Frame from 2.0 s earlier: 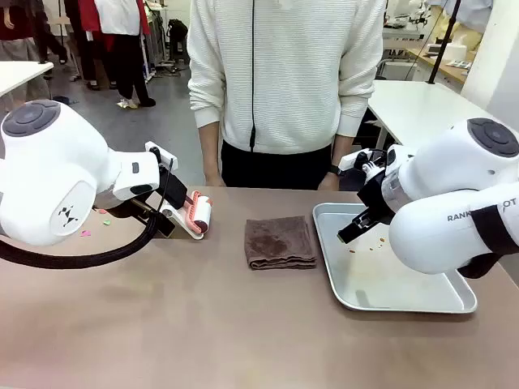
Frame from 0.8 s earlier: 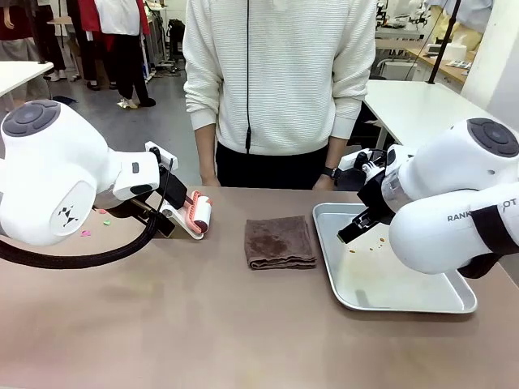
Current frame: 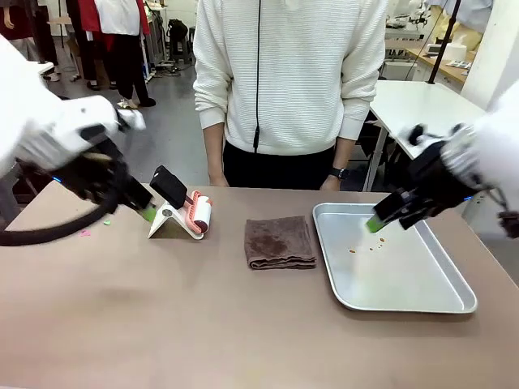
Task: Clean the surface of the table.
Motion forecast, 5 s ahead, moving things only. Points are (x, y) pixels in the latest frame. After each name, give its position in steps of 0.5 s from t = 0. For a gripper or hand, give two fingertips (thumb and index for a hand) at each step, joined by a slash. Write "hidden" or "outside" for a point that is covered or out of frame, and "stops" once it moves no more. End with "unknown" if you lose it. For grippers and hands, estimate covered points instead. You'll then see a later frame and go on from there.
robot's left gripper: (157, 223)/(123, 214) (68, 153)/(38, 166) outside outside outside (64, 118)/(38, 137) (122, 154)/(95, 160) (138, 175)/(112, 179) (140, 176)/(114, 181) (153, 176)/(126, 184) (168, 170)/(141, 185)
robot's right gripper: (397, 227)/(365, 230) (474, 190)/(465, 156) outside outside outside (486, 172)/(466, 141) (369, 200)/(332, 193) (328, 231)/(293, 227) (327, 230)/(292, 226) (318, 231)/(284, 226) (306, 233)/(272, 228)

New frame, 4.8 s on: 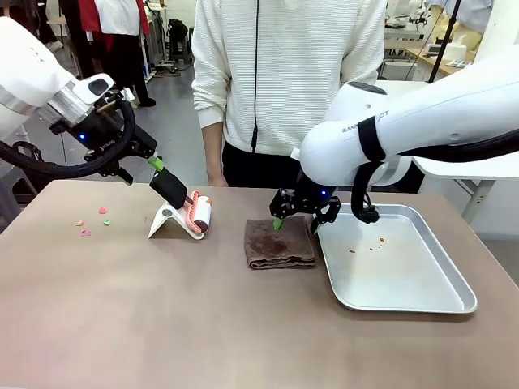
pink lint roller with black handle: (185, 202) (185, 202) (185, 202) (185, 202) (185, 202) (185, 202) (185, 202) (185, 202) (187, 198) (189, 189) (179, 176)
folded brown cloth: (280, 242) (280, 242) (280, 242) (280, 242) (280, 242) (280, 242) (280, 242) (280, 243) (278, 242) (275, 238) (285, 227)
robot's left gripper: (162, 170)/(134, 183) (173, 171)/(146, 188) (175, 174)/(149, 192) (177, 173)/(151, 191) (177, 173)/(151, 191) (177, 172)/(151, 190) (171, 182)/(164, 187) (168, 184)/(167, 184) (171, 182)/(165, 186) (173, 178)/(167, 182) (173, 162)/(169, 165)
robot's right gripper: (311, 232)/(277, 227) (302, 234)/(268, 230) (306, 236)/(272, 233) (309, 238)/(275, 235) (310, 240)/(276, 238) (311, 243)/(277, 241) (302, 245)/(283, 244) (295, 244)/(281, 242) (288, 243)/(284, 243) (287, 243)/(283, 242) (278, 223)/(274, 221)

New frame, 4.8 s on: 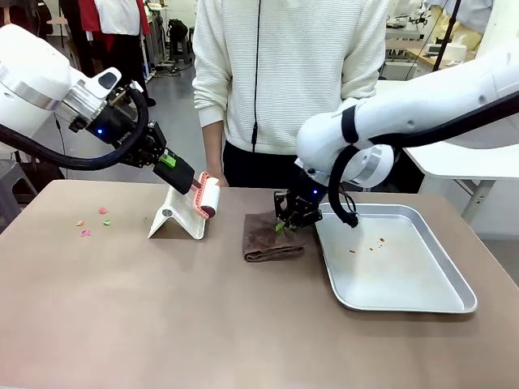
pink lint roller with black handle: (190, 184) (163, 164) (137, 145) (67, 155) (21, 166) (20, 166) (20, 166) (20, 166) (20, 166) (20, 166) (19, 187)
folded brown cloth: (273, 236) (303, 213) (333, 190) (401, 182) (432, 183) stops
hand on the left: (228, 193)/(222, 204) (228, 193)/(222, 205) (228, 194)/(222, 205) (228, 194)/(222, 205) (228, 194)/(222, 205) (227, 193)/(222, 204) (227, 191)/(221, 202) (199, 174)/(181, 184) (161, 154)/(128, 162) (163, 159)/(131, 169) (163, 161)/(132, 171)
robot's left gripper: (174, 167)/(168, 171) (170, 151)/(165, 156) (118, 128)/(118, 137) (17, 136)/(22, 146) outside outside outside outside outside outside outside
robot's right gripper: (283, 234)/(279, 232) (272, 198)/(270, 195) (332, 183)/(332, 178) (419, 176)/(421, 171) (448, 179)/(451, 173) stops

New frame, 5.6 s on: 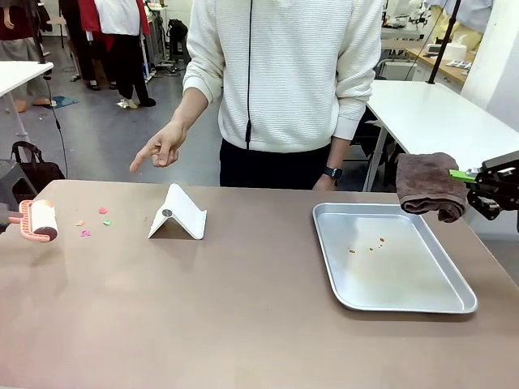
pink lint roller with black handle: (18, 219) (26, 225) (33, 225) (54, 220) (85, 211) (98, 199) (73, 178) (35, 182) (11, 227) stops
magenta paper scrap: (85, 233) (85, 233) (85, 233) hidden (105, 214) hidden hidden (77, 190) (25, 242) stops
orange paper scrap: (79, 223) (79, 223) (79, 223) hidden (104, 200) hidden hidden hidden (47, 219) stops
hand on the left: (161, 162)/(131, 171) (159, 164)/(129, 173) (157, 166)/(127, 176) (208, 168)/(199, 169) (203, 191)/(197, 202) (202, 192)/(197, 203) (212, 189)/(206, 201) (231, 188)/(224, 200) (247, 187)/(240, 199) (232, 187)/(225, 199) (232, 188)/(225, 200)
hand on the right: (312, 193)/(318, 205) (310, 193)/(316, 205) (307, 193)/(313, 205) (302, 192)/(307, 204) (305, 192)/(310, 204) (308, 192)/(313, 204) (309, 191)/(315, 203) (317, 192)/(323, 204) (328, 192)/(333, 204) (319, 191)/(324, 203) (319, 191)/(325, 203)
robot's left gripper: outside outside outside (24, 216)/(21, 223) (60, 205)/(56, 212) (78, 195)/(75, 202) (45, 161)/(44, 169) outside outside stops

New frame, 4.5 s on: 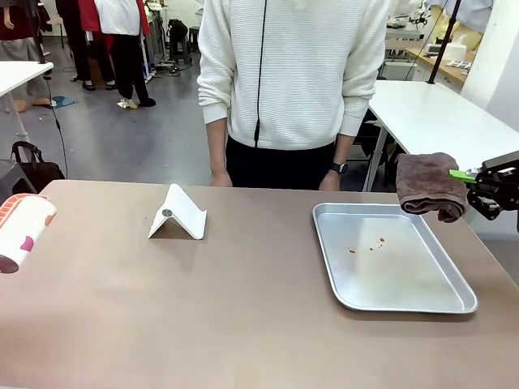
folded brown cloth: (431, 185) (429, 188) (427, 190) (428, 199) (433, 215) (426, 228) (401, 236) (375, 245) (356, 247) (356, 247) (367, 239)
robot's right gripper: (446, 181)/(449, 175) (446, 181)/(449, 175) (446, 181)/(449, 175) (438, 194)/(438, 190) (463, 203)/(459, 200) (430, 225)/(426, 223) (394, 239)/(390, 237) (368, 244)/(364, 242) (342, 248)/(338, 247) (344, 248)/(340, 246) (372, 244)/(369, 242)

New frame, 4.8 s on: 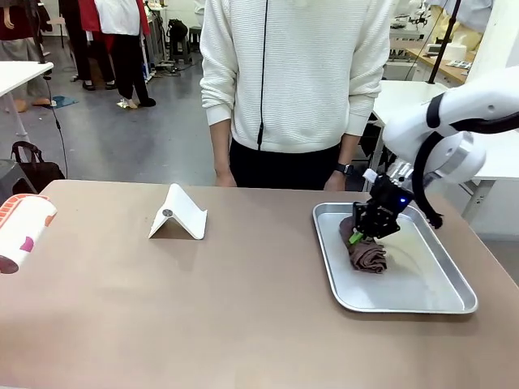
pink lint roller with black handle: (13, 228) (13, 228) (13, 228) (13, 228) (13, 228) (13, 228) (20, 223) (31, 215) (42, 207) (108, 204) (173, 200)
folded brown cloth: (363, 246) (373, 228) (382, 211) (430, 183) (464, 181) (462, 184) (446, 186) (419, 188) (392, 189) (339, 209) (285, 230)
magenta paper scrap: (27, 244) (27, 244) (27, 244) (27, 244) (27, 244) (27, 244) (40, 240) (63, 234) (86, 229) hidden hidden
orange paper scrap: (49, 220) (49, 220) (49, 220) (49, 220) (49, 220) (49, 220) (61, 217) (81, 212) (101, 207) hidden hidden
robot's left gripper: outside outside outside outside outside outside outside outside outside (91, 159)/(89, 168) (166, 171)/(159, 176)
robot's right gripper: (357, 245)/(353, 243) (395, 243)/(392, 240) (391, 210)/(390, 206) (440, 162)/(443, 156) (473, 178)/(476, 172) (470, 176)/(474, 170) (470, 176)/(474, 170) (468, 177)/(472, 172) (401, 179)/(403, 173) (323, 188)/(323, 183) (275, 221)/(273, 217)

